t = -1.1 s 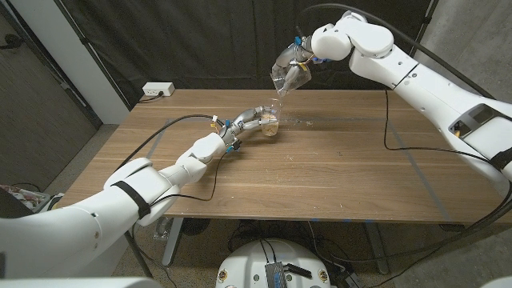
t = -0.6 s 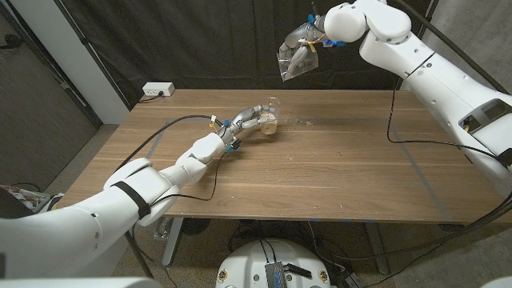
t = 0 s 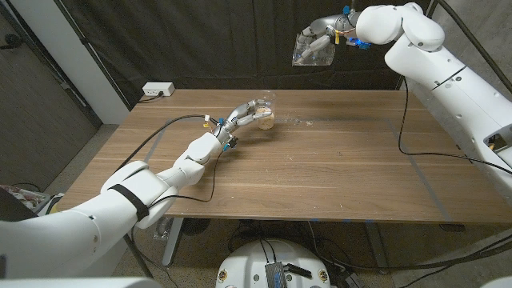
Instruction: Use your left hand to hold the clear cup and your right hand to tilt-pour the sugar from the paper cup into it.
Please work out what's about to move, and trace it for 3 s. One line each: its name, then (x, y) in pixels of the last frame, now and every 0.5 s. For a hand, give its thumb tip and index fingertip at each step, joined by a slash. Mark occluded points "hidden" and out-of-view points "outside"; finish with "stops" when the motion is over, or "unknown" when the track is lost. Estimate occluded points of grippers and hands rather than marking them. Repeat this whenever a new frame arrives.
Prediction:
clear cup with sugar: (266, 110) (261, 106) (256, 102) (251, 99) (247, 96) (245, 94) (242, 93)
empty clear plastic cup: (314, 50) (323, 48) (328, 54) (331, 59) (335, 67) (338, 77) (341, 85)
left hand: (271, 114)/(268, 103) (268, 110)/(264, 99) (264, 107)/(260, 95) (259, 104)/(254, 92) (255, 102)/(250, 90) (253, 100)/(248, 89) (251, 98)/(246, 88)
right hand: (297, 61)/(300, 38) (307, 53)/(314, 31) (311, 55)/(321, 36) (316, 58)/(325, 43) (322, 64)/(330, 52) (326, 72)/(334, 64) (330, 78)/(337, 73)

